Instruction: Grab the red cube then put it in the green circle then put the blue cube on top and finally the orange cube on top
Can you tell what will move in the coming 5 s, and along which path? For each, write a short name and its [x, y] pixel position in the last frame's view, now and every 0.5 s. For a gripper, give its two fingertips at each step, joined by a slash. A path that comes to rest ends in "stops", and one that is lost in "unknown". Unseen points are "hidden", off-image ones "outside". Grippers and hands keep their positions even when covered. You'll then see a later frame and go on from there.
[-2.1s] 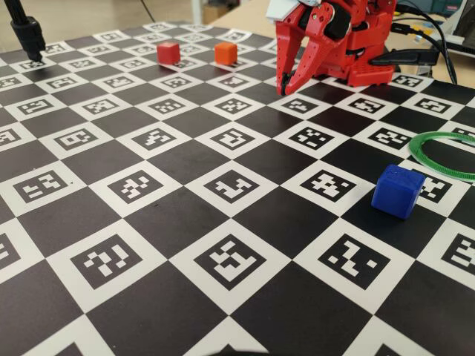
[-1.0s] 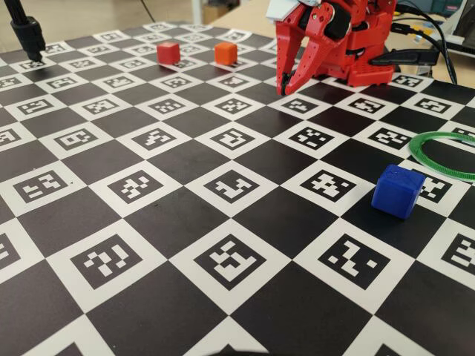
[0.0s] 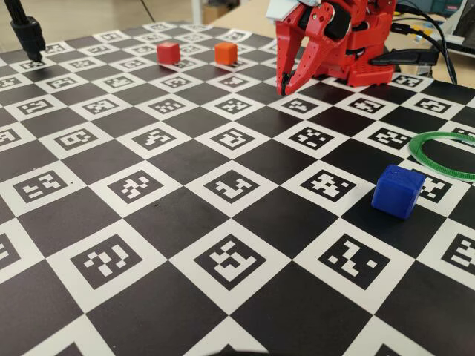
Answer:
red robot gripper: [286, 94]/[281, 93] [286, 94]/[281, 93] [290, 67]/[285, 66] [293, 41]/[289, 39] outside outside outside outside [142, 23]/[178, 18] [146, 46]/[180, 40] [149, 53]/[181, 46]

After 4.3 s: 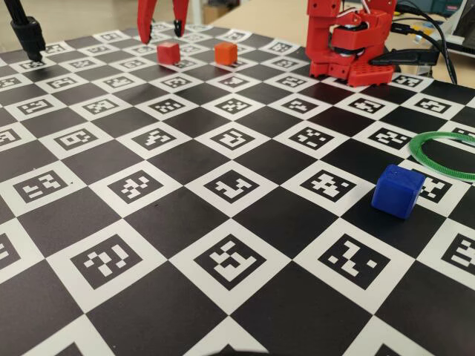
red cube: [168, 53] [168, 53] [168, 53] [168, 53] [170, 52] [173, 51] [177, 45] [175, 16] hidden hidden [315, 0]
red robot gripper: [145, 43]/[180, 37] [148, 50]/[181, 44] [150, 58]/[181, 50] [153, 61]/[180, 53] [158, 61]/[178, 53] [165, 61]/[178, 53] [167, 55]/[182, 47] [162, 24]/[180, 17] outside outside [301, 7]/[324, 0]

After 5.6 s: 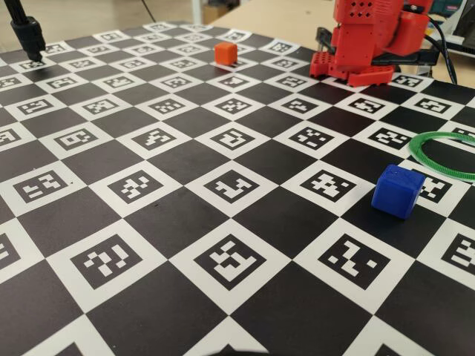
red cube: [407, 33] [464, 56] hidden [459, 121] [465, 136] [463, 139] stops
red robot gripper: [384, 46]/[414, 34] [454, 68]/[465, 56] outside [447, 134]/[467, 121] [456, 151]/[473, 136] [453, 156]/[471, 141] [450, 159]/[471, 141] [435, 155]/[471, 140] [442, 146]/[474, 131] [456, 127]/[474, 112] [466, 106]/[474, 91]

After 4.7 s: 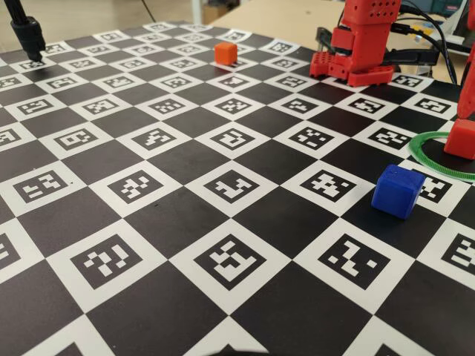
red robot gripper: [462, 119]/[474, 104] [469, 97]/[474, 82] [460, 96]/[470, 77] [401, 167]/[444, 131] [387, 194]/[429, 157] [395, 205]/[435, 165] [387, 217]/[422, 173] [382, 224]/[415, 178] [387, 225]/[413, 179] [394, 220]/[412, 180] [393, 207]/[406, 181]

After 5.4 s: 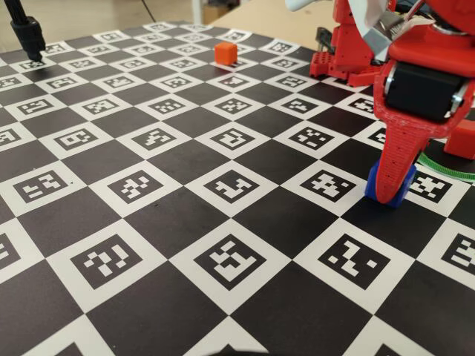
blue cube: [390, 181] [395, 121] [399, 61] [435, 15] [450, 8] hidden hidden hidden [474, 103] [474, 105] [474, 109]
red robot gripper: [384, 203]/[399, 177] [387, 138]/[406, 118] [390, 73]/[414, 59] [429, 26]/[446, 14] [445, 19]/[461, 7] outside outside outside [474, 116]/[474, 102] [474, 118]/[474, 104] [474, 122]/[474, 108]

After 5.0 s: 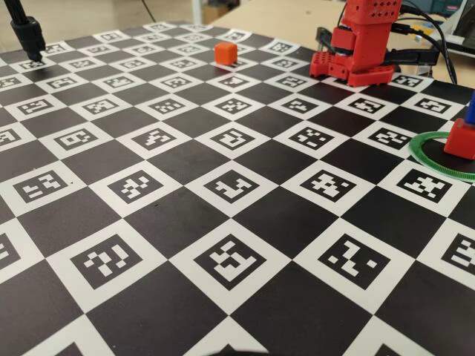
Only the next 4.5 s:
red robot gripper: [474, 122]/[474, 108] [474, 125]/[474, 110] [474, 127]/[474, 111] [474, 129]/[474, 111] [466, 112]/[474, 95] [455, 82]/[474, 68] [448, 65]/[474, 52] outside outside outside

